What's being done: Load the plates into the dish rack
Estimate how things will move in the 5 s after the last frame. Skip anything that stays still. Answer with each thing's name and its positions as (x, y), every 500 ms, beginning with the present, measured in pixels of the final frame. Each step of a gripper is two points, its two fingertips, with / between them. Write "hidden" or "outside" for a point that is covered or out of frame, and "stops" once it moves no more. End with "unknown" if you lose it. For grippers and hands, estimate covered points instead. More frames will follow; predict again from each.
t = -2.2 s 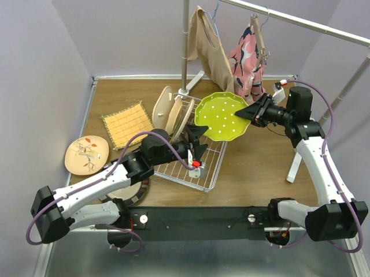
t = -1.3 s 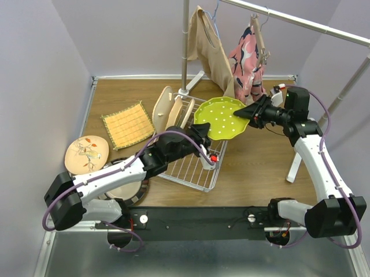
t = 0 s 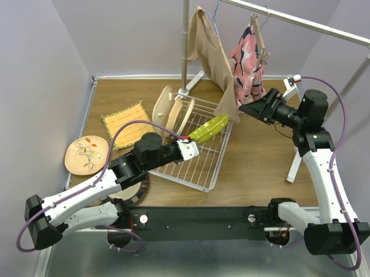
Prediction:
green polka-dot plate: (208, 129) (209, 108) (203, 110) (200, 110) (195, 111) hidden hidden (194, 112) hidden hidden hidden
robot's left gripper: (197, 140)/(199, 145) (203, 120)/(207, 124) (201, 122)/(204, 125) (200, 119)/(204, 122) (196, 120)/(200, 122) (195, 119)/(199, 121) (195, 119)/(199, 121) (195, 119)/(198, 121) (190, 122)/(194, 124) stops
robot's right gripper: (240, 107)/(249, 111) (240, 110)/(249, 115) (242, 110)/(251, 115) (243, 111)/(252, 116) (243, 111)/(252, 117) (243, 113)/(252, 119) stops

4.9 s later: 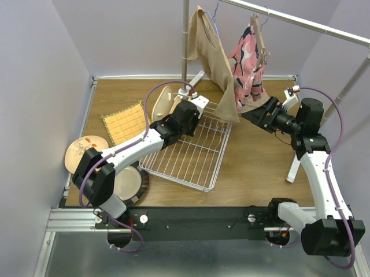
robot's left gripper: (190, 123)/(194, 125) (185, 123)/(190, 126) (184, 116)/(192, 120) (187, 104)/(196, 109) (156, 98)/(169, 101) (118, 117)/(130, 113) (118, 140)/(126, 133) (116, 143)/(122, 135) (114, 151)/(120, 142) (114, 147)/(119, 140) (117, 139)/(118, 138)
robot's right gripper: (243, 114)/(252, 120) (243, 115)/(252, 121) (243, 115)/(252, 121) (241, 120)/(249, 122) (239, 133)/(247, 127) (240, 143)/(249, 133) (240, 146)/(249, 135) stops

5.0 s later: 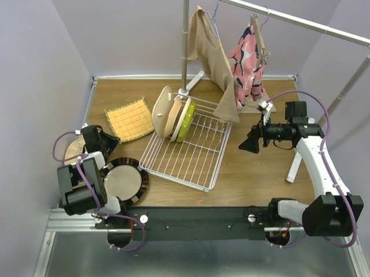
square yellow woven bamboo plate: (130, 121) (131, 118) (133, 122) (135, 126) stops
robot's left gripper: (117, 139)/(118, 138) (109, 128)/(110, 127) (107, 122)/(107, 121) (111, 133)/(111, 133) (113, 136)/(113, 136) (107, 132)/(114, 128) (112, 130)/(118, 127) (117, 129)/(122, 127) (117, 130)/(122, 127) (118, 135)/(123, 133) (117, 137)/(122, 134)

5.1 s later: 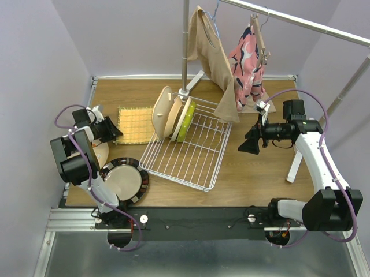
robot's left gripper: (117, 137)/(122, 134) (119, 137)/(120, 136) (117, 141)/(117, 141) (112, 135)/(112, 135) (108, 130)/(108, 130) (107, 129)/(107, 129) (107, 130)/(108, 129) (100, 132)/(106, 127) (105, 106)/(118, 103) (109, 105)/(121, 103) (113, 108)/(124, 106)
robot's right gripper: (238, 148)/(244, 137) (238, 148)/(244, 137) (238, 148)/(244, 137) (238, 146)/(244, 135) (238, 141)/(245, 129) (240, 133)/(247, 119) (240, 135)/(247, 122) (239, 135)/(246, 122) (239, 135)/(246, 122) (239, 137)/(245, 125) (238, 137)/(245, 125)

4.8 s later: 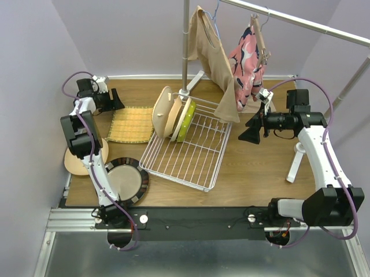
square yellow woven bamboo plate: (131, 125) (131, 125) (133, 126) (130, 121) (127, 109) (125, 90) (125, 80) (126, 77) (126, 76) (125, 77) (124, 80)
robot's left gripper: (113, 108)/(123, 106) (116, 108)/(125, 107) (119, 110)/(121, 110) (111, 111)/(111, 111) (102, 97)/(102, 97) (97, 79)/(97, 79) (94, 71)/(94, 71) (94, 70)/(94, 70) (94, 69)/(94, 69) (96, 70)/(96, 70) (97, 74)/(97, 74)
robot's right gripper: (238, 137)/(245, 125) (238, 136)/(245, 125) (238, 136)/(245, 125) (239, 136)/(245, 124) (239, 137)/(245, 125) (234, 143)/(239, 129) (224, 145)/(225, 127) (195, 131)/(196, 111) (172, 117)/(175, 96) (152, 116)/(156, 94) (128, 109)/(132, 89)

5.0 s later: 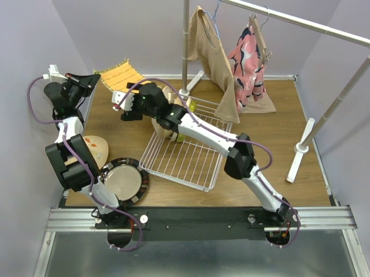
square yellow woven bamboo plate: (124, 80) (125, 80) (129, 80) (130, 78) (126, 73) (123, 66) (132, 64) (156, 83) (169, 102) (174, 106) (180, 110)
robot's left gripper: (97, 74)/(97, 74) (97, 76)/(97, 76) (100, 84)/(104, 77) (111, 89)/(114, 86) (107, 80)/(107, 79) (101, 73)/(102, 73) (107, 69)/(108, 69) (130, 81)/(131, 81) (147, 99)/(147, 99) (152, 105)/(152, 104) (143, 91)/(149, 91)
robot's right gripper: (128, 109)/(132, 89) (126, 100)/(126, 99) (131, 103)/(131, 102) (134, 104)/(134, 103) (131, 103)/(133, 90) (133, 105)/(141, 85) (157, 116)/(167, 90) (198, 125)/(205, 99) (192, 123)/(194, 100) (186, 115)/(186, 114) (193, 111)/(193, 109)

